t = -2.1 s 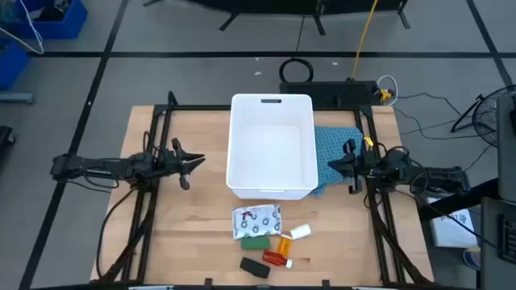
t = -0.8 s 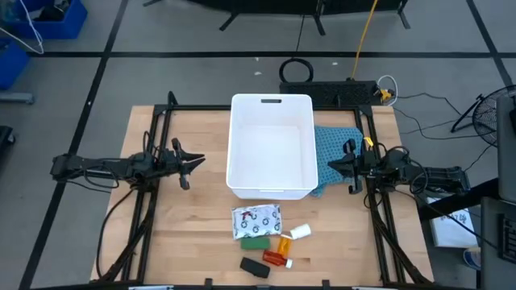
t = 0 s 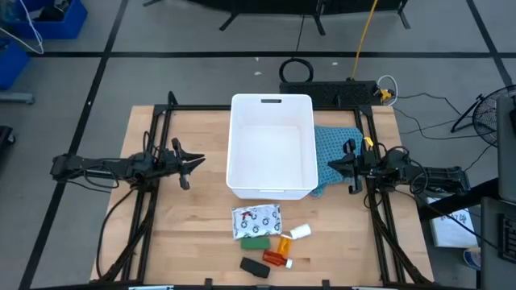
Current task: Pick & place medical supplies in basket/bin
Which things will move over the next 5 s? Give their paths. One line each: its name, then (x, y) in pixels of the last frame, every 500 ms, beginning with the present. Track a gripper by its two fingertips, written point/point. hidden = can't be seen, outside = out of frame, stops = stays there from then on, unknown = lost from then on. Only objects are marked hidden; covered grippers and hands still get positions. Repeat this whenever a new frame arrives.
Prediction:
robot's right gripper: (326, 166)/(326, 166) (326, 166)/(326, 166) (326, 166)/(326, 166) (326, 166)/(326, 166) (328, 163)/(328, 163) (338, 154)/(338, 148) (309, 206)/(304, 190) (301, 246)/(296, 232) (303, 239)/(299, 226) stops

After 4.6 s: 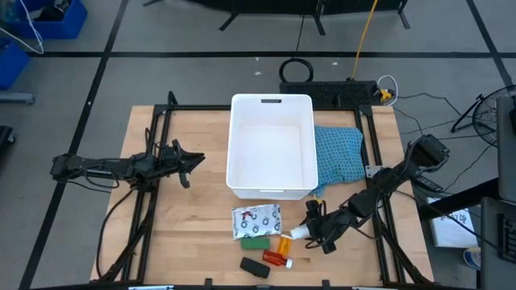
white pill bottle: (301, 232) (307, 225) (314, 219) (320, 212) (331, 180) (329, 162) (283, 130) (272, 137) hidden hidden (271, 140)
robot's right gripper: (304, 239)/(299, 226) (301, 240)/(296, 228) (299, 240)/(295, 230) (320, 215)/(316, 204) (329, 187)/(326, 176) (323, 167)/(322, 156) (278, 135)/(279, 125) (272, 151)/(270, 143) (278, 158)/(276, 150) (279, 156)/(276, 144) (280, 144)/(280, 131)

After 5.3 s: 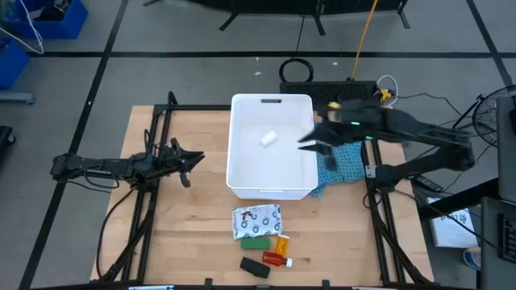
white pill bottle: (268, 139) (262, 130) stops
white patterned pouch: (256, 221) (256, 221) (256, 221) (256, 221) (256, 221) (256, 221) (257, 221) (258, 221) (262, 220) (260, 220) (243, 221)
robot's left gripper: (204, 153)/(205, 156) (205, 158)/(206, 161) (207, 169)/(207, 172) (204, 178)/(204, 182) (227, 206)/(227, 210) (231, 206)/(233, 225) (232, 201)/(234, 218) (238, 205)/(238, 221) (239, 209)/(239, 211) (238, 212)/(238, 212) (224, 207)/(224, 207)
robot's right gripper: (302, 149)/(301, 145) (323, 179)/(323, 178) stops

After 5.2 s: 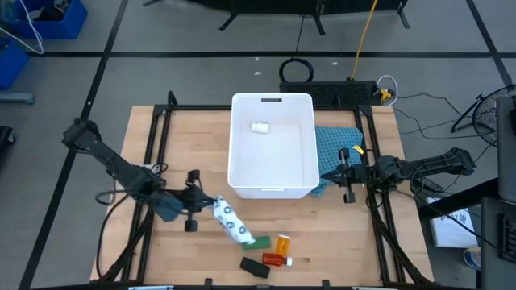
white patterned pouch: (232, 221) (236, 194) (250, 168) (274, 151) (278, 162) (279, 170) (279, 173) stops
robot's left gripper: (218, 201)/(218, 201) (213, 179)/(213, 179) (238, 128)/(238, 128) (263, 130)/(263, 130) (268, 148)/(268, 148) (259, 155)/(259, 155) (265, 142)/(266, 153) (226, 139)/(225, 145) (205, 156)/(205, 156) (207, 171)/(207, 171) (209, 172)/(209, 172)

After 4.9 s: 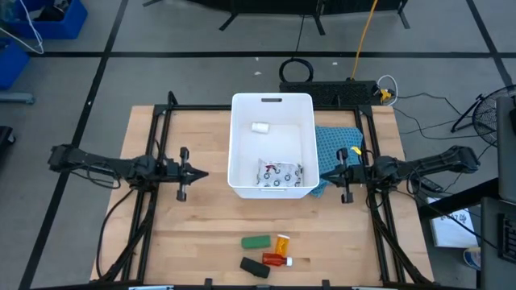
orange pill bottle: (282, 245) (282, 245) (282, 245) hidden hidden hidden hidden (283, 228) (289, 200) (297, 166) (305, 131)
robot's right gripper: (319, 178)/(319, 178) (306, 190)/(306, 190) (287, 221)/(287, 221) (283, 250)/(277, 243) (285, 251)/(273, 241) (288, 248)/(276, 241) (284, 247)/(277, 240) (284, 240)/(277, 231) (315, 193)/(311, 182) (330, 182)/(326, 172) (298, 137)/(299, 126)

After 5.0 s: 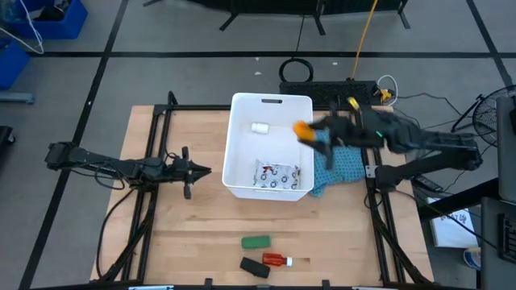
orange pill bottle: (305, 131) (289, 133) (274, 134) (270, 136) stops
robot's right gripper: (298, 137)/(299, 126) (266, 130)/(266, 121) (271, 138)/(272, 131) (273, 140)/(274, 130) (274, 128)/(276, 116) (305, 157)/(305, 156) (325, 175)/(325, 175) (329, 174)/(329, 174) (330, 173)/(330, 173) (327, 175)/(327, 175) (326, 175)/(326, 175)

